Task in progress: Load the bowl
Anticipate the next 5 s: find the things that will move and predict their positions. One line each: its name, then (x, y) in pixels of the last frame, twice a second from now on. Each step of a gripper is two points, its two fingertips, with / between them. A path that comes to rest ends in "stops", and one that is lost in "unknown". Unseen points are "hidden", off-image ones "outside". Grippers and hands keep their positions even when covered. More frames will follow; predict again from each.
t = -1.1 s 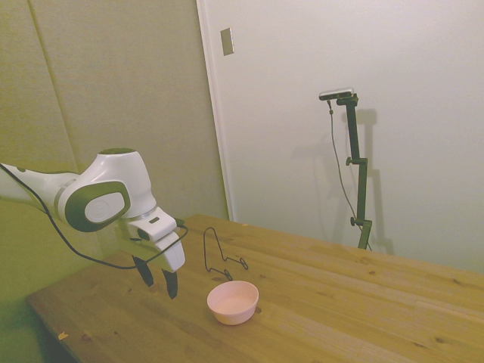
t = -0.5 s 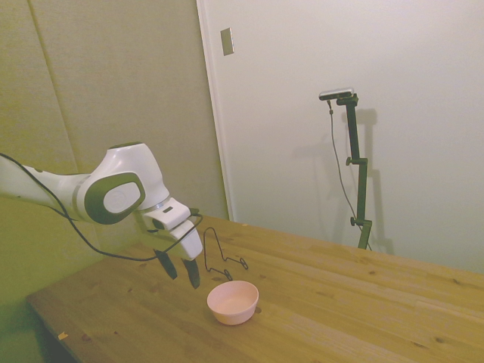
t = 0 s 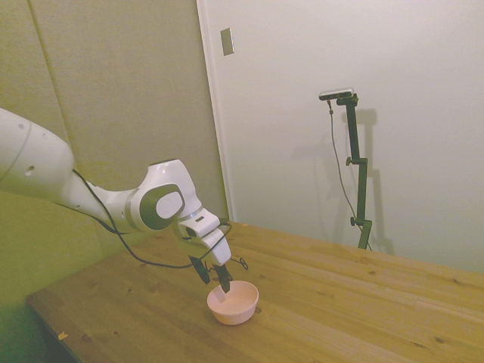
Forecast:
pink bowl: (233, 302) (233, 302) (231, 296) (230, 290) (228, 284) (223, 267) (218, 249) (215, 239) (216, 239) (218, 239) (220, 238)
gripper: (227, 288)/(210, 280) (230, 298)/(213, 289) (228, 297)/(217, 291) (224, 292)/(221, 290) (216, 272)/(216, 272) (207, 225)/(207, 225) (203, 220)/(203, 220) (201, 227)/(201, 227) (205, 228)/(205, 228) (209, 226)/(209, 226) (209, 224)/(209, 224)

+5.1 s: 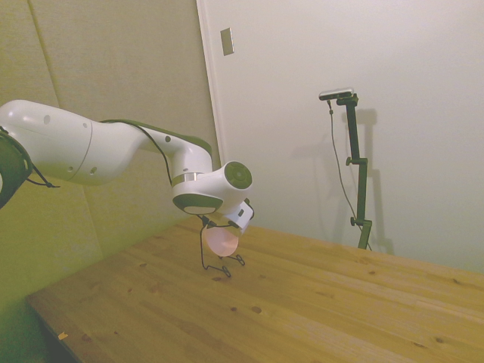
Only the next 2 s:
pink bowl: (221, 237) (220, 243) (218, 248) stops
gripper: (208, 225)/(208, 225) (208, 230)/(208, 230) (207, 234)/(207, 234) (210, 235)/(206, 232) (224, 234)/(209, 223)

